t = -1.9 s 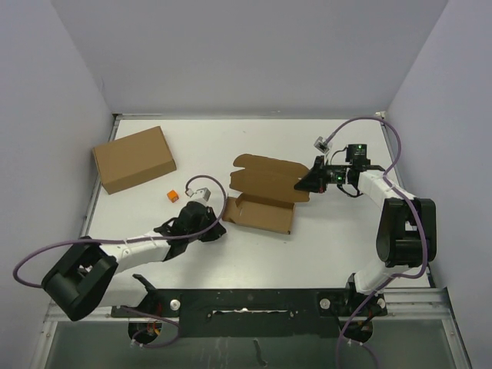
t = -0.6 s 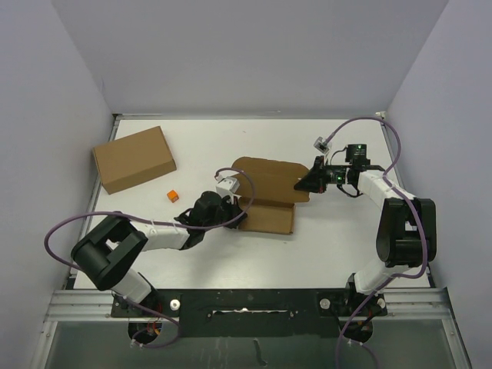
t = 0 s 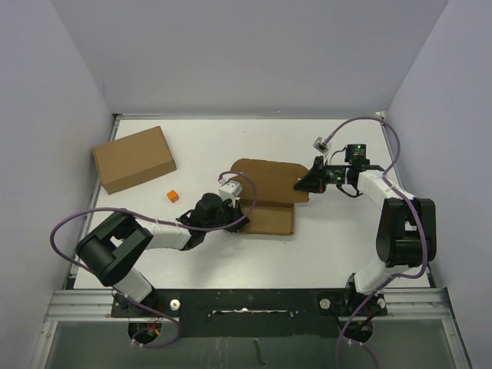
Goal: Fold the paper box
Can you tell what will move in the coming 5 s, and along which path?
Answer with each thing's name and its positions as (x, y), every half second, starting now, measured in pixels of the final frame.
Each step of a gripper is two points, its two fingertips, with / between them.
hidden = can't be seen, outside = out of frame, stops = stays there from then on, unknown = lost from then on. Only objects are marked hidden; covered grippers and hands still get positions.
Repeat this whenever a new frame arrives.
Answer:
robot's left gripper: (249, 219)/(249, 220) (248, 226)/(249, 227) (249, 228)/(250, 229) (244, 211)/(250, 214) (213, 208)/(226, 211) (217, 216)/(225, 217) (222, 212)/(223, 213) (229, 213)/(231, 214) (232, 210)/(238, 211) (227, 211)/(235, 211) (205, 206)/(209, 205)

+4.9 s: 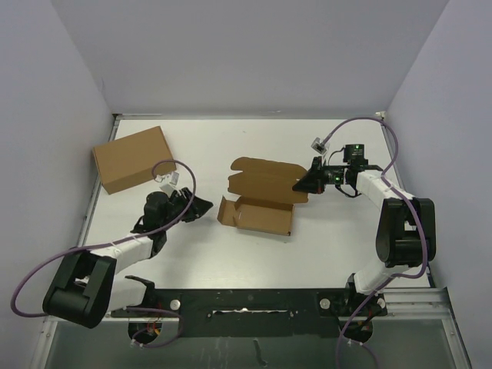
robot's left gripper: (207, 205)/(212, 203) (214, 214)/(217, 213) (224, 212)/(228, 211) (231, 211)/(235, 210) (236, 215)/(241, 214) (238, 217)/(244, 216) (240, 215)/(248, 214) (236, 216)/(242, 216) (234, 215)/(235, 215) stops

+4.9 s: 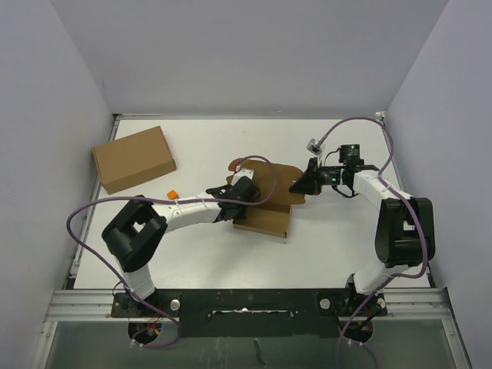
small orange cube: (173, 196) (173, 196) (173, 196) (173, 196) hidden hidden (173, 196) (173, 196) (173, 197) (182, 193) (217, 184)
robot's left gripper: (235, 212)/(237, 212) (230, 214)/(238, 217) (230, 207)/(243, 211) (183, 202)/(200, 199) (161, 210)/(180, 200) (159, 206)/(177, 193) (158, 205)/(176, 192) (162, 196)/(176, 187) (167, 203)/(177, 197) (170, 201)/(177, 198) (220, 182)/(226, 182)
robot's right gripper: (289, 189)/(290, 188) (289, 190)/(289, 189) (289, 190)/(289, 189) (289, 190)/(289, 189) (289, 190)/(289, 189) (289, 194)/(294, 186) (302, 190)/(310, 180) (306, 188)/(314, 177) stops

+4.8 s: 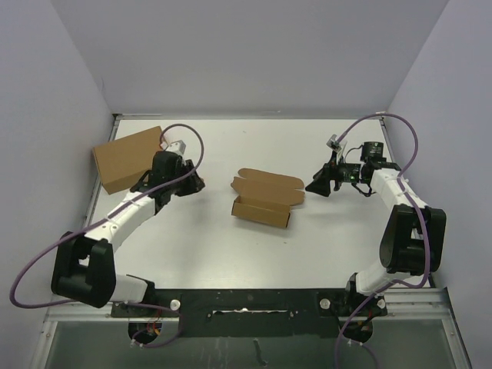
brown folding cardboard box: (266, 197) (266, 197) (266, 199) (265, 202) (265, 203) stops
small orange cube: (200, 183) (252, 187) (264, 198) (264, 210) (262, 221) (261, 227) (261, 228) (261, 228) (261, 228) (263, 230) (264, 231)
robot's left gripper: (197, 186)/(204, 185) (256, 187)/(262, 188) (260, 202)/(266, 204) (260, 212)/(266, 214) (256, 224)/(262, 226) (254, 227)/(262, 231) (248, 222)/(262, 228) (210, 182)/(229, 186) (222, 171)/(232, 167) (233, 174)/(240, 171) (234, 180)/(240, 178)
robot's right gripper: (306, 188)/(313, 177) (306, 188)/(313, 177) (306, 188)/(313, 177) (306, 188)/(313, 177) (306, 188)/(313, 177) (306, 188)/(313, 177) (306, 188)/(313, 177) (304, 186)/(310, 177) (301, 186)/(307, 180) (299, 190)/(304, 184) (299, 190)/(304, 183)

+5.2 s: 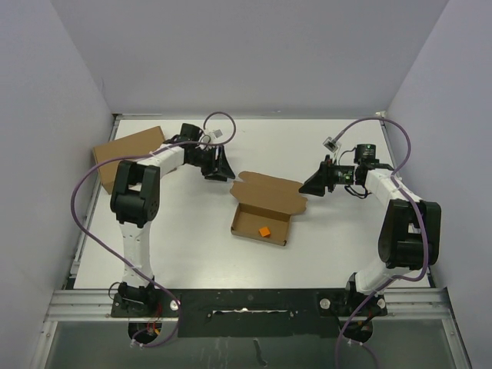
robot's left gripper: (228, 180)/(235, 177) (235, 182)/(240, 180) (239, 182)/(241, 181) (235, 193)/(236, 192) (234, 179)/(235, 179) (234, 179)/(235, 179) (234, 179)/(235, 180) (235, 180)/(236, 180) (236, 180)/(237, 180) (235, 183)/(237, 184) (235, 186)/(236, 187)

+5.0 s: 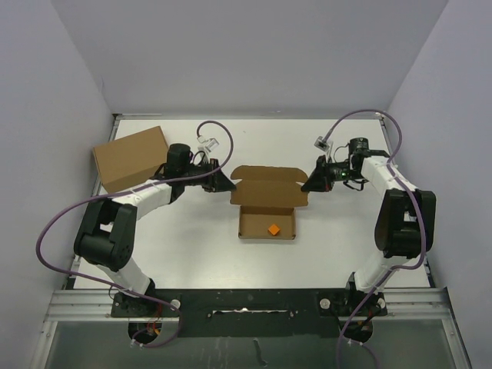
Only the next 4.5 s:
brown folding cardboard box: (268, 201) (263, 187) (258, 173) (252, 156) (249, 160) (247, 164) (247, 169) (246, 173) (245, 176) (246, 179)
small orange cube: (274, 230) (269, 215) (264, 198) (257, 179) (255, 180) (254, 182) (252, 184) (251, 186) stops
robot's left gripper: (235, 187)/(236, 187) (233, 181)/(234, 181) (228, 156)/(229, 156) (228, 147)/(229, 147) (224, 154)/(226, 154) (223, 161)/(225, 161) (224, 170)/(225, 170) (222, 172)/(224, 172) (222, 174)/(223, 175) (222, 177)/(224, 177)
robot's right gripper: (301, 189)/(301, 188) (294, 182)/(295, 181) (283, 153)/(284, 152) (277, 145)/(279, 144) (271, 148)/(273, 147) (270, 153)/(272, 152) (270, 162)/(272, 161) (269, 165)/(271, 164) (269, 167)/(271, 166) (269, 172)/(271, 171)

